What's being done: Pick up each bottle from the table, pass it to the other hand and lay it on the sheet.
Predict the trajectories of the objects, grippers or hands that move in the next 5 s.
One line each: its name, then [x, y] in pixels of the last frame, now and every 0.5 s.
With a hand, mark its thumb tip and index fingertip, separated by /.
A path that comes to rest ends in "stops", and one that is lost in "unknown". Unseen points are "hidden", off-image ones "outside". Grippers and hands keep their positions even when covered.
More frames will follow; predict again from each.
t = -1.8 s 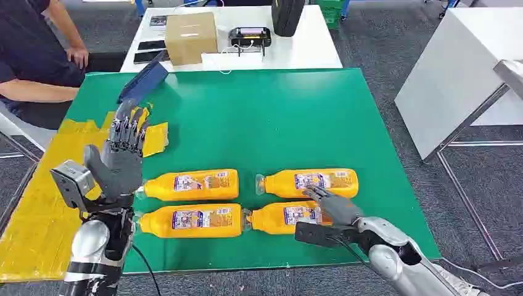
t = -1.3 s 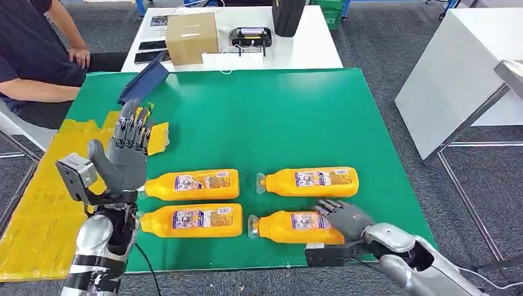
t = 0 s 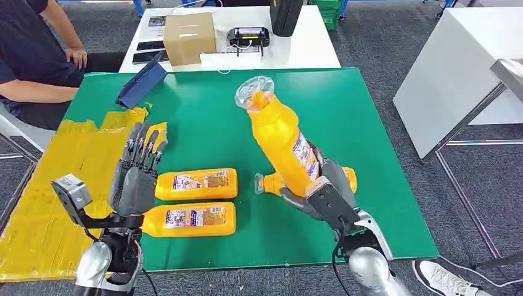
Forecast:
orange juice bottle: [285, 141] [232, 160] [190, 176] [177, 185] [166, 172] [135, 133] [130, 144] [135, 156] [150, 161] [164, 161] [167, 161]
orange juice bottle: [182, 220] [182, 220] [182, 220] [182, 220] [182, 220] [182, 220] [182, 220] [182, 220] [181, 223] [182, 226] [187, 203]
left robot hand: [120, 164]/[139, 123] [158, 181]/[159, 124] [183, 196]/[174, 127] [189, 205]/[176, 142] [182, 192]/[168, 145] [154, 152]/[152, 111] [142, 161]/[149, 125] [139, 170]/[152, 139] [154, 166]/[167, 134] [174, 136]/[176, 104] [126, 118]/[134, 91]
right robot hand: [281, 191]/[307, 143] [254, 200]/[257, 154] [229, 208]/[218, 164] [217, 216]/[206, 170] [217, 214]/[210, 170] [217, 205]/[218, 166] [210, 205]/[214, 170] [208, 228]/[202, 183] [200, 242]/[196, 199] [198, 244]/[201, 207] [207, 235]/[214, 194]
human hand on the left: outside outside outside outside outside outside outside outside outside [73, 65]/[76, 74] [100, 98]/[105, 112]

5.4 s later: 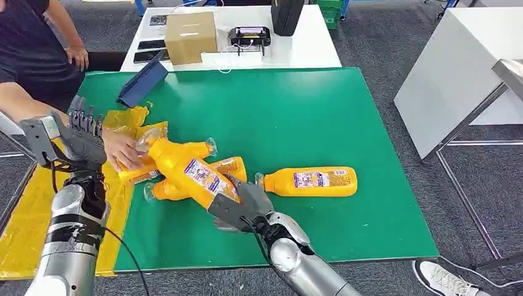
orange juice bottle: [164, 161] [113, 104] [101, 89] stops
orange juice bottle: [193, 173] [204, 155] [216, 147] [195, 152] [165, 163] [151, 171] [159, 170] [156, 154] [146, 137] [143, 142] [145, 160]
left robot hand: [52, 117]/[78, 96] [47, 111]/[51, 100] [109, 152]/[125, 114] [161, 193]/[164, 142] [175, 204]/[169, 146] [176, 202]/[175, 137] [184, 198]/[175, 151] [183, 179]/[170, 136] [164, 160]/[145, 118] [146, 162]/[131, 120] [145, 176]/[142, 137]
right robot hand: [215, 222]/[226, 177] [217, 218]/[238, 161] [228, 211]/[250, 155] [219, 216]/[234, 157] [201, 225]/[210, 166] [192, 230]/[197, 173] [196, 227]/[202, 171] [207, 219]/[210, 170] [226, 208]/[230, 162] [237, 196]/[243, 148] [237, 189]/[240, 142]
human hand on the left: [136, 142]/[143, 163] [95, 119]/[105, 134] [90, 95]/[100, 105] [82, 82]/[90, 94] stops

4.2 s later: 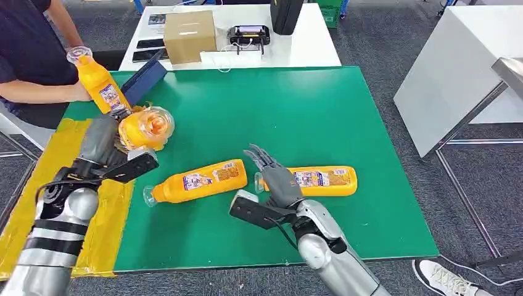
orange juice bottle: [142, 131] [144, 149] [146, 167] [149, 181] [150, 181] [148, 181] [98, 166] [60, 108] [75, 90] [82, 90] [81, 90]
orange juice bottle: [197, 182] [202, 182] [207, 183] [214, 181] [217, 180] [217, 181] [216, 182] [214, 184] [214, 198] [212, 203] [211, 203]
orange juice bottle: [306, 182] [309, 181] [311, 181] [317, 180] [321, 181] [321, 182] [320, 182] [318, 182] [322, 184] [330, 182] [329, 182]
left robot hand: [147, 154]/[124, 110] [146, 168]/[136, 127] [145, 182]/[147, 143] [146, 189]/[161, 152] [153, 177]/[168, 141] [150, 163]/[167, 126] [151, 151]/[167, 118] [156, 146]/[170, 112] stops
right robot hand: [237, 200]/[244, 151] [237, 193]/[242, 146] [237, 186]/[239, 140] [236, 181]/[237, 139] [233, 192]/[235, 158] [234, 197]/[239, 159] [232, 197]/[239, 161] [230, 203]/[237, 166] [230, 214]/[239, 174] [229, 219]/[238, 178] [227, 217]/[238, 178]
human hand on the left: [82, 82]/[91, 93] [82, 82]/[91, 93] [83, 82]/[92, 93] [83, 82]/[92, 93] [74, 112]/[77, 121] [101, 146]/[100, 162] [79, 150]/[68, 169] [58, 119]/[64, 135] [74, 104]/[85, 120] [78, 104]/[85, 120] outside

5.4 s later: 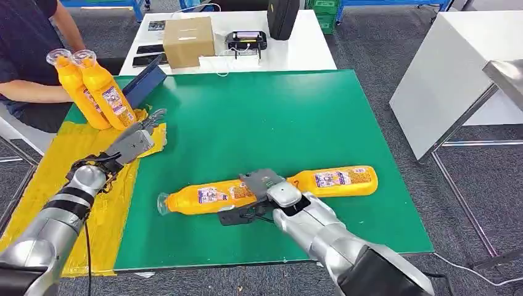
orange juice bottle: [210, 196] [214, 165] [223, 135] [227, 117] [191, 130] [151, 150] [141, 157] [140, 159] [143, 147] [117, 146] [108, 179]
left robot hand: [148, 140]/[164, 110] outside outside [91, 139]/[100, 121] [139, 159]/[147, 122] [158, 171]/[151, 120] [157, 175]/[153, 119] [160, 178]/[153, 133] [158, 169]/[137, 130] [135, 168]/[119, 125] [122, 200]/[118, 159]
right robot hand: [226, 212]/[240, 177] [229, 189]/[246, 160] [237, 173]/[257, 142] [244, 169]/[262, 129] [220, 181]/[232, 137] [187, 203]/[194, 155] [178, 210]/[185, 162] [176, 212]/[185, 165] [186, 208]/[197, 155] [217, 190]/[235, 132] [273, 179]/[293, 122]

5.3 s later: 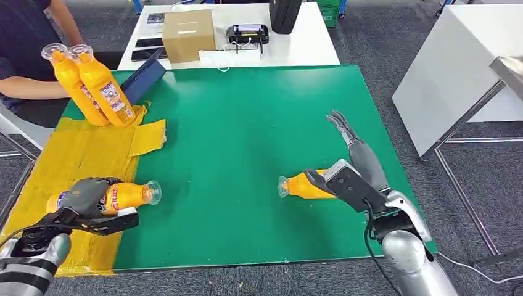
orange juice bottle: [103, 199] [133, 200] [137, 200] [120, 193] [102, 186] [33, 96] [47, 89] [52, 87] stops
orange juice bottle: [332, 183] [332, 183] [332, 183] [334, 188] [337, 192] [306, 177] [264, 140] [221, 129] [184, 142] [159, 165] [159, 170]
left robot hand: [114, 219]/[117, 180] [137, 215]/[150, 173] [143, 200]/[154, 154] [137, 167]/[157, 130] [131, 135]/[159, 106] [110, 140]/[142, 121] [128, 158]/[159, 125] [156, 182]/[166, 132] [178, 198]/[170, 137] [179, 199]/[176, 137] [182, 197]/[166, 143]
right robot hand: [306, 173]/[328, 117] [317, 186]/[328, 140] [345, 202]/[350, 161] [348, 209]/[354, 172] [351, 215]/[358, 183] [319, 206]/[332, 176] [279, 188]/[294, 147] [240, 189]/[255, 141] [211, 205]/[220, 154] [197, 222]/[195, 171] [207, 228]/[203, 178]
human hand on the left: outside outside [59, 74]/[65, 83] [74, 121]/[72, 137] [90, 168]/[79, 191] [29, 110]/[47, 125] outside outside outside outside outside

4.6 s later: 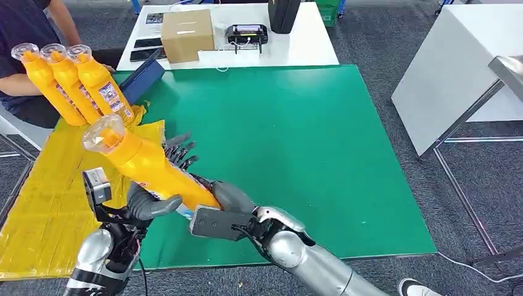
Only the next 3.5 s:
orange juice bottle: [154, 170] [160, 170] [167, 171] [139, 187] [102, 206] [85, 217] [100, 213] [115, 209]
left robot hand: [180, 199]/[177, 137] [183, 197]/[164, 144] [186, 195]/[150, 152] [153, 209]/[129, 168] [111, 226]/[105, 186] [93, 235]/[99, 194] [110, 229]/[116, 185] [127, 224]/[134, 176]
right robot hand: [195, 226]/[190, 174] [210, 229]/[206, 179] [226, 232]/[222, 183] [260, 225]/[264, 172] [299, 214]/[313, 156] [320, 209]/[339, 149] [313, 213]/[330, 153] [306, 216]/[321, 158]

